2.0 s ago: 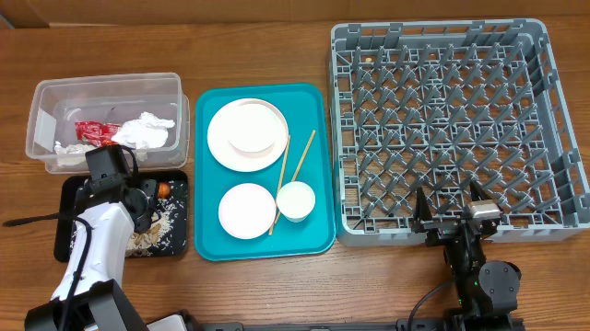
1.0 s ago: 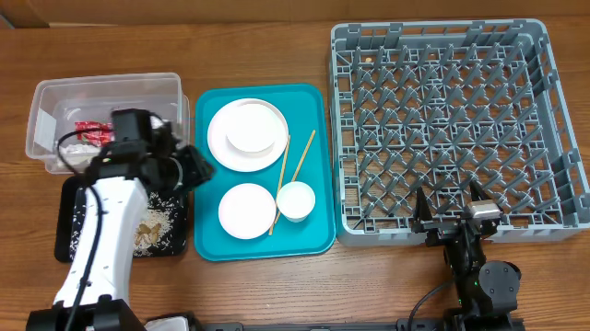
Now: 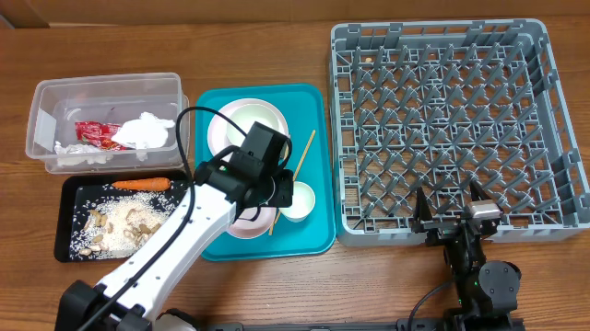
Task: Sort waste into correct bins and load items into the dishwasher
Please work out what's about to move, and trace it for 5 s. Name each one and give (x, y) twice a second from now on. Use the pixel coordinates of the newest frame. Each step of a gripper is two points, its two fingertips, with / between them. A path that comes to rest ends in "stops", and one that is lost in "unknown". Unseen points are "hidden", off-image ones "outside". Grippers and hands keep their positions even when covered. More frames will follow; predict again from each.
white cup: (295, 201) (295, 201) (297, 191) (283, 164) (273, 143) (275, 139) (279, 136) (294, 142) (311, 145) (315, 146) (317, 147)
robot's left gripper: (272, 190)/(288, 190) (273, 198)/(285, 198) (280, 192)/(281, 192) (263, 159)/(264, 159) (254, 148)/(254, 148) (256, 142)/(256, 142) (263, 136)/(263, 136) (280, 138)/(280, 138) (295, 138)/(295, 138) (300, 140)/(300, 140) (303, 142)/(303, 142)
robot's right gripper: (418, 187)/(467, 181) (418, 187)/(467, 181) (418, 187)/(467, 181) (418, 187)/(467, 181) (418, 187)/(467, 181) (405, 194)/(448, 184) (384, 177)/(415, 153) (360, 182)/(358, 149) (347, 179)/(344, 151) (325, 179)/(326, 142) (324, 170)/(327, 137)

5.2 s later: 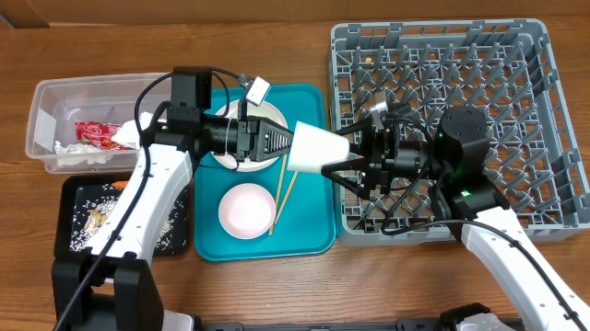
white cup: (318, 148) (317, 147) (321, 140) (345, 122) (405, 100) (460, 82) (459, 66) (420, 87) (411, 108) (401, 113) (394, 122)
robot's left gripper: (304, 142)/(304, 143) (304, 142)/(304, 142) (304, 141)/(304, 144) (292, 133)/(293, 135) (291, 132)/(293, 134) (288, 133)/(292, 134) (271, 124)/(283, 122) (211, 110)/(246, 99) (202, 111)/(240, 98) stops
robot's right gripper: (323, 169)/(327, 137) (323, 164)/(326, 141) (323, 160)/(327, 138) (344, 140)/(351, 121) (408, 108)/(422, 105) (462, 85)/(485, 92) (444, 75)/(472, 81) (407, 97)/(436, 98) (403, 112)/(432, 114) (394, 116)/(422, 116) (386, 130)/(414, 128)

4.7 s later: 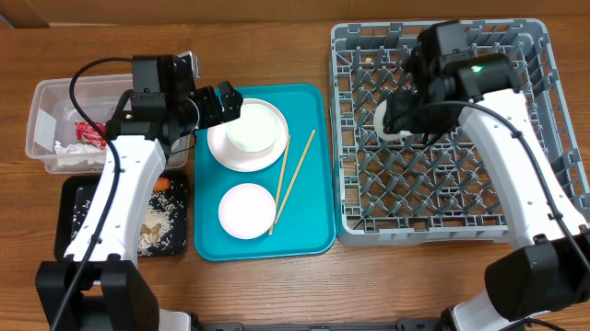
white cup: (395, 120) (394, 123) (396, 127) (406, 143) (408, 167) (403, 178) (400, 187) stops
robot's right gripper: (386, 124)/(415, 123) (384, 130)/(412, 128) (385, 131)/(413, 130) (400, 147)/(430, 145) (398, 167)/(428, 167) (394, 177)/(423, 177) (389, 174)/(416, 174) (389, 176)/(417, 176) (389, 173)/(417, 173) (390, 165)/(418, 165) (390, 174)/(417, 173)

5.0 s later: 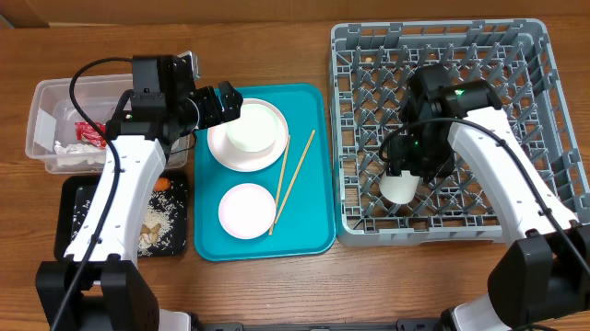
robot's left gripper: (202, 111)/(240, 98) (202, 111)/(240, 98) (202, 111)/(240, 98) (202, 111)/(240, 98) (202, 111)/(240, 98) (202, 111)/(240, 98) (208, 129)/(245, 114) (201, 169)/(238, 153) (209, 205)/(236, 196) (215, 210)/(239, 203) (228, 212)/(229, 212)
robot's right gripper: (390, 174)/(417, 173) (387, 167)/(415, 167) (384, 170)/(420, 170) (374, 158)/(419, 156) (279, 177)/(319, 155) (257, 194)/(292, 168) (264, 195)/(296, 172) (333, 141)/(378, 125) (356, 142)/(405, 130) stops

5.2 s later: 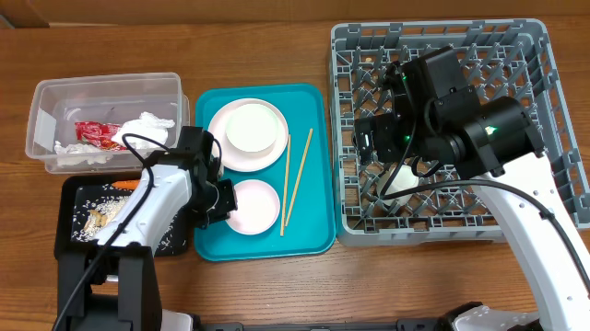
small pink bowl: (252, 207) (266, 149) (303, 146) (310, 146) (312, 147) (316, 144) (321, 138) (333, 105) (349, 64) (364, 43) (377, 32)
robot's left gripper: (226, 217)/(227, 217) (241, 155)/(241, 155) (280, 149)/(280, 149) (283, 150)/(284, 150) (284, 150)/(285, 150) (288, 148)/(288, 148) (291, 141)/(311, 138) (273, 99)/(297, 94) (253, 99)/(294, 91) stops
robot's right gripper: (356, 142)/(405, 130) (351, 145)/(399, 133) (341, 151)/(381, 139) (340, 142)/(363, 135) (342, 138)/(350, 135) (346, 136)/(346, 136) (350, 129)/(350, 129) (363, 97)/(363, 97) (379, 52)/(379, 52) (391, 12)/(392, 12) (405, 14)/(405, 14)

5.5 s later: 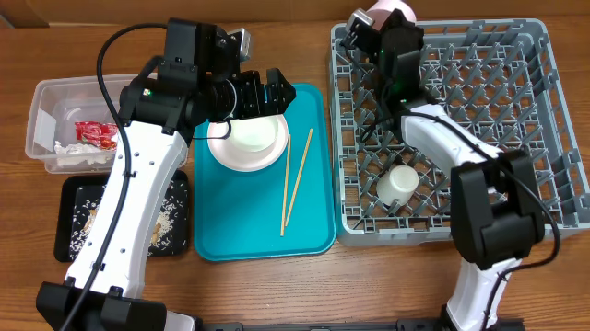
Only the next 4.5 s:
small pink bowl: (390, 22) (390, 23) (393, 19) (397, 24) (386, 33) (372, 43) (360, 46) stops
robot's right gripper: (397, 15)/(397, 14) (396, 15)/(397, 15) (404, 9)/(404, 9) (405, 18)/(406, 18) (404, 22)/(404, 22) (396, 45)/(405, 29) (384, 44)/(408, 13) (368, 56)/(408, 29) (356, 29)/(402, 15) (345, 6)/outside

